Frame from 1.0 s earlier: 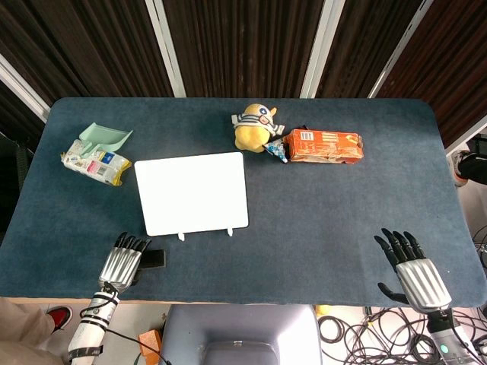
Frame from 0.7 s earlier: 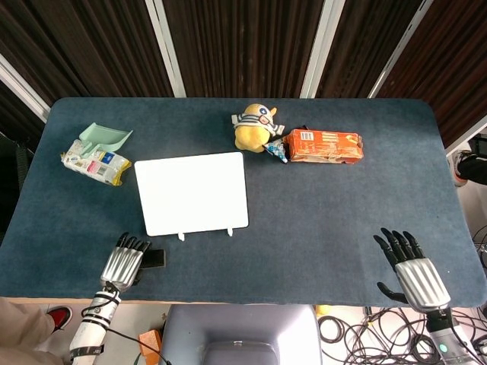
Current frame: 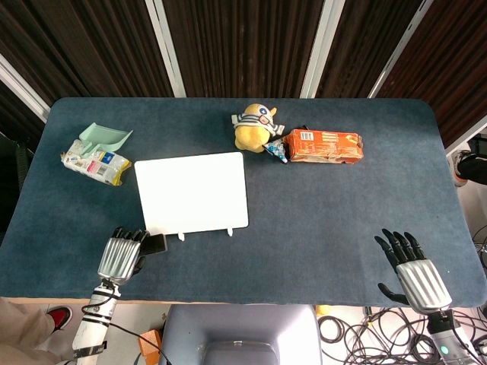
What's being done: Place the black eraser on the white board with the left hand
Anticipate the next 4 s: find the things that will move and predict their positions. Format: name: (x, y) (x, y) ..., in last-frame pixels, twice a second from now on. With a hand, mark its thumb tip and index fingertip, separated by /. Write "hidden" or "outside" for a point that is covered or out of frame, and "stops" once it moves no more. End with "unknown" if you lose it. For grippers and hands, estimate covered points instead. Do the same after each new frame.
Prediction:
black eraser: (145, 246) (151, 213) (165, 192) (170, 191) (171, 195) (172, 199) stops
left robot hand: (143, 258)/(148, 232) (150, 225)/(151, 201) (165, 204)/(166, 182) (170, 203)/(171, 180) (172, 205)/(174, 183) (184, 208)/(178, 177) (187, 214)/(183, 175) (145, 243)/(144, 202) (81, 290)/(73, 241)

